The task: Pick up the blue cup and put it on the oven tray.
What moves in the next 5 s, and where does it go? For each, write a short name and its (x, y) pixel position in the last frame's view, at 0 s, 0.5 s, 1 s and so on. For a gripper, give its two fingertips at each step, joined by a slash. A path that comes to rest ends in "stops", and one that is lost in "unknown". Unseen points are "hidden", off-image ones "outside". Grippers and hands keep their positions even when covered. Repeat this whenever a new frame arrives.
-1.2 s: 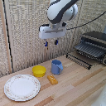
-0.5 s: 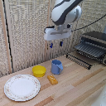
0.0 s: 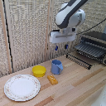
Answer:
blue cup: (57, 67) (57, 67) (57, 67) (57, 67) (58, 67) (57, 64) (57, 54) (60, 45) (64, 37) (74, 34) (82, 36)
gripper: (66, 48)/(57, 49) (66, 54)/(58, 56) (67, 61)/(59, 62) (68, 65)/(59, 66) (64, 66)/(60, 66) (62, 64)/(62, 64) (62, 54)/(61, 54) (63, 45)/(63, 45) (69, 38)/(68, 37) (79, 35)/(78, 35) (88, 36)/(87, 36)

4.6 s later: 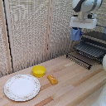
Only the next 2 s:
blue cup: (76, 34) (84, 36) (85, 40) (87, 43) (88, 46)
gripper: (81, 35)/(80, 35) (90, 37)/(89, 37) (94, 40)/(94, 40) (93, 46)/(93, 45) (94, 46)/(93, 46)

